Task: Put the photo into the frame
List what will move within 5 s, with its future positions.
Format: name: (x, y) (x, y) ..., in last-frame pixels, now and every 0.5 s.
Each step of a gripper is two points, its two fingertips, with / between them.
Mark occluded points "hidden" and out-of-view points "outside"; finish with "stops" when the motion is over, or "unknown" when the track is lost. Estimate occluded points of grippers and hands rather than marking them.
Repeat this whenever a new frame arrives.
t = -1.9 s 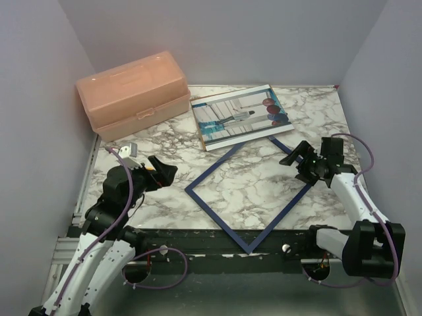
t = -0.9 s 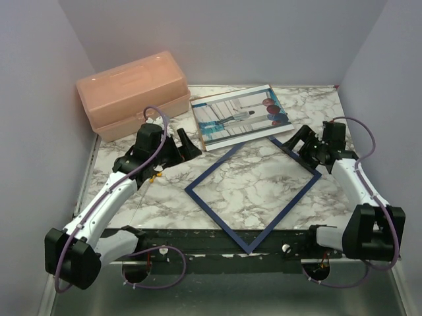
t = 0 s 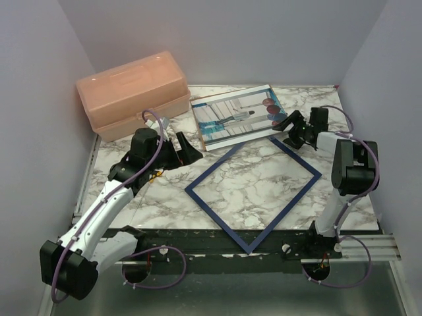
photo print on backing board: (240, 116) (239, 115) (243, 113) (246, 111) stops
robot's left gripper: (184, 159)/(202, 154) (188, 160)/(205, 155) (188, 161)/(206, 156) (188, 161)/(206, 156) (189, 161)/(207, 157) (195, 168)/(212, 165) (193, 178)/(214, 179) (193, 168)/(215, 172) (193, 154)/(214, 159) stops
robot's right gripper: (274, 128)/(284, 140) (271, 124)/(275, 133) (273, 126)/(273, 126) (283, 126)/(283, 127) (283, 119)/(283, 120) (282, 121)/(285, 136) (287, 135)/(296, 151) (285, 169)/(296, 187) (288, 180)/(300, 195) (287, 183)/(298, 195) (278, 177)/(292, 188)

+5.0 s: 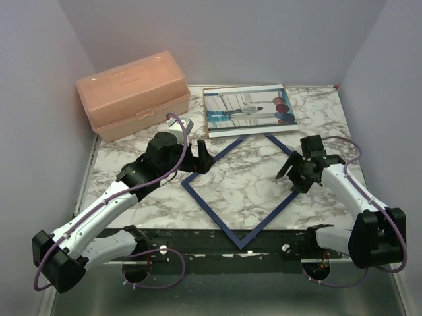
blue wooden picture frame: (250, 180) (250, 180) (247, 179) (243, 178) (240, 176) (239, 178) (238, 179) (236, 174) (235, 166) (230, 160) (219, 155)
robot's left gripper: (193, 155)/(215, 160) (193, 155)/(214, 160) (192, 157)/(214, 162) (193, 156)/(214, 163) (207, 162)/(225, 173) (235, 179)/(253, 189) (259, 200)/(275, 208) (272, 207)/(284, 210) (280, 206)/(285, 206) (272, 205)/(273, 205) (261, 196)/(263, 197)
robot's right gripper: (278, 177)/(292, 188) (270, 190)/(286, 199) (271, 202)/(286, 209) (273, 200)/(284, 205) (278, 193)/(282, 195) (279, 188)/(284, 190) (282, 185)/(286, 187) (278, 177)/(283, 179) (278, 176)/(283, 179) (270, 166)/(282, 174) (261, 159)/(280, 171)

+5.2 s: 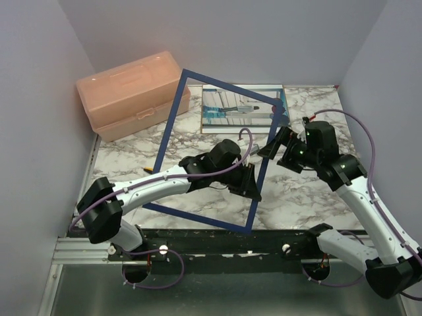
blue wooden picture frame: (215, 154) (200, 157) (199, 159) (205, 159) (210, 161) (214, 157) (219, 152) (220, 150) (208, 156) (218, 149) (227, 143)
robot's left gripper: (258, 197)/(260, 197) (247, 195)/(250, 195) (249, 194)/(251, 194) (253, 199)/(255, 199) (243, 191)/(258, 196) (238, 168)/(262, 175) (231, 170)/(251, 179) (235, 174)/(242, 178) (214, 166)/(222, 168) (210, 162)/(216, 163) (220, 148)/(224, 148)
robot's right gripper: (259, 152)/(277, 162) (253, 145)/(267, 151) (254, 145)/(257, 151) (253, 140)/(253, 143) (253, 139)/(254, 141) (264, 126)/(267, 130) (265, 130)/(268, 133) (261, 129)/(265, 136) (261, 124)/(271, 138) (258, 144)/(271, 157) (256, 157)/(269, 170)

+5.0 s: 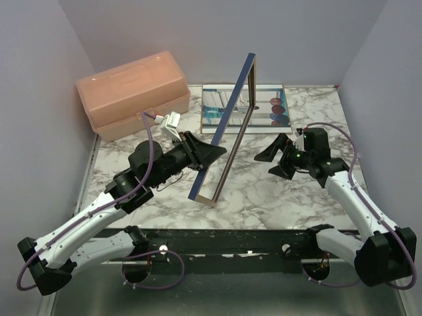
blue wooden picture frame: (228, 143) (228, 141) (234, 150) (236, 155) (237, 158) (238, 161) (235, 160) (242, 155) stops
robot's left gripper: (220, 148)/(224, 148) (211, 145)/(213, 143) (212, 152)/(214, 149) (212, 172)/(215, 169) (207, 178)/(211, 176) (204, 182)/(209, 180) (193, 185)/(208, 182) (178, 175)/(200, 171) (177, 178)/(198, 177) (187, 169)/(198, 171) (196, 167)/(204, 169)
robot's right gripper: (256, 157)/(269, 170) (256, 164)/(270, 176) (256, 167)/(271, 179) (263, 171)/(279, 180) (269, 168)/(286, 176) (270, 176)/(284, 183) (271, 177)/(276, 179) (272, 179)/(276, 181) (272, 181)/(282, 186) (269, 181)/(281, 188) (266, 177)/(280, 185)

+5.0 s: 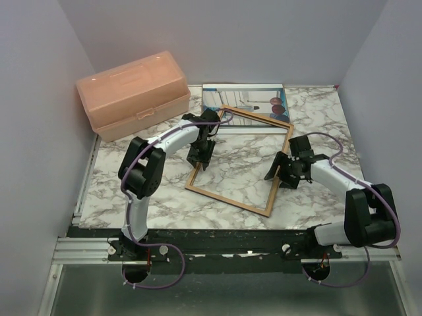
blue wooden picture frame: (243, 157) (240, 157) (240, 157) (242, 155) (241, 165) (235, 174) (230, 174) (227, 172) (225, 173) stops
robot's left gripper: (196, 167)/(203, 169) (193, 164)/(210, 167) (186, 154)/(204, 155) (201, 158)/(210, 159) (200, 178)/(207, 179) (193, 194)/(204, 195) (179, 190)/(200, 193) (189, 168)/(211, 170) (189, 176)/(211, 177) (189, 179)/(211, 179) (190, 181)/(211, 181)
robot's right gripper: (266, 178)/(280, 185) (266, 175)/(280, 183) (273, 177)/(277, 179) (279, 172)/(280, 173) (281, 177)/(283, 178) (275, 190)/(278, 191) (269, 189)/(273, 190) (262, 187)/(266, 188) (256, 179)/(273, 179) stops

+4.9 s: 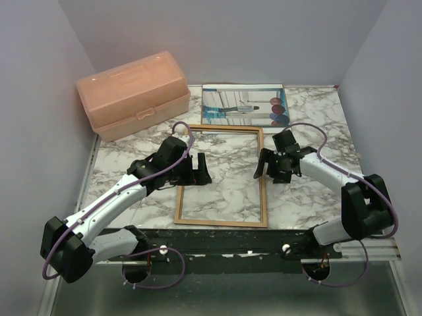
blue wooden picture frame: (223, 173) (219, 172) (220, 178) (221, 182) (221, 185) stops
robot's left gripper: (190, 181)/(211, 181) (190, 181)/(211, 181) (190, 181)/(211, 181) (189, 180)/(210, 180) (188, 178)/(209, 177) (198, 140)/(219, 139) (200, 116)/(220, 115) (200, 123)/(219, 120) (203, 128)/(222, 125) stops
robot's right gripper: (256, 176)/(273, 181) (258, 183)/(261, 183) (263, 186)/(266, 186) (261, 190)/(264, 190) (253, 187)/(272, 187) (253, 157)/(271, 162) (276, 128)/(291, 138) (279, 124)/(293, 134) (287, 120)/(299, 132) (283, 118)/(291, 129) (282, 126)/(289, 137)

